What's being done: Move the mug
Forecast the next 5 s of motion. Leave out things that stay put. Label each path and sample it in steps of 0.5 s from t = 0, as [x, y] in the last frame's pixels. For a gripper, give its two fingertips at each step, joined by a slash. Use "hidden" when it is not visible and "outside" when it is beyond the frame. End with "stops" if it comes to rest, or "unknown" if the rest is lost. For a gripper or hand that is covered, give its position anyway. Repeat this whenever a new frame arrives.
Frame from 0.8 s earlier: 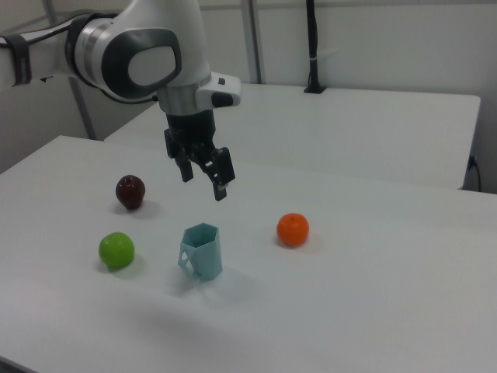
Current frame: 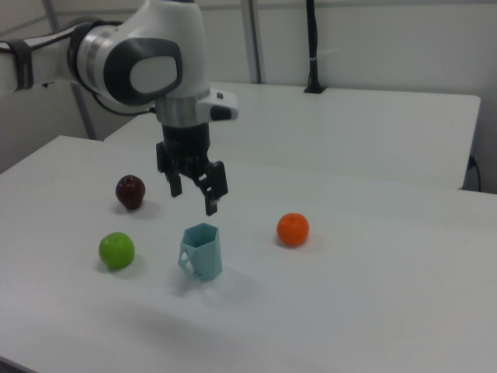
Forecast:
light blue hexagonal mug: [201, 252] [201, 252] [201, 252] [201, 252] [201, 251] [198, 249] [200, 242] [204, 231] [229, 225] [286, 225] [297, 239]
gripper: [211, 214]/[180, 198] [192, 244]/[160, 230] [190, 255]/[158, 243] [198, 265]/[166, 254] [194, 272]/[169, 264] [188, 275]/[176, 271] [186, 275]/[178, 272] [187, 268]/[180, 265] [211, 243]/[203, 240] [269, 253]/[261, 250] [300, 290]/[291, 286]

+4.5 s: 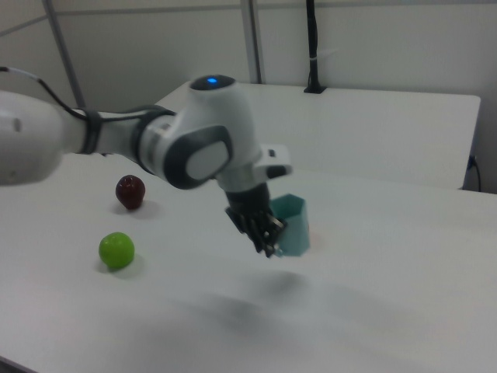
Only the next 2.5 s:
light blue hexagonal mug: [287, 225] [297, 240] [307, 254] [317, 267] stops
gripper: [270, 254]/[262, 251] [300, 290]/[292, 286] [302, 294]/[294, 290] [308, 298]/[287, 287] [315, 290]/[281, 274] [235, 198]/[204, 186]

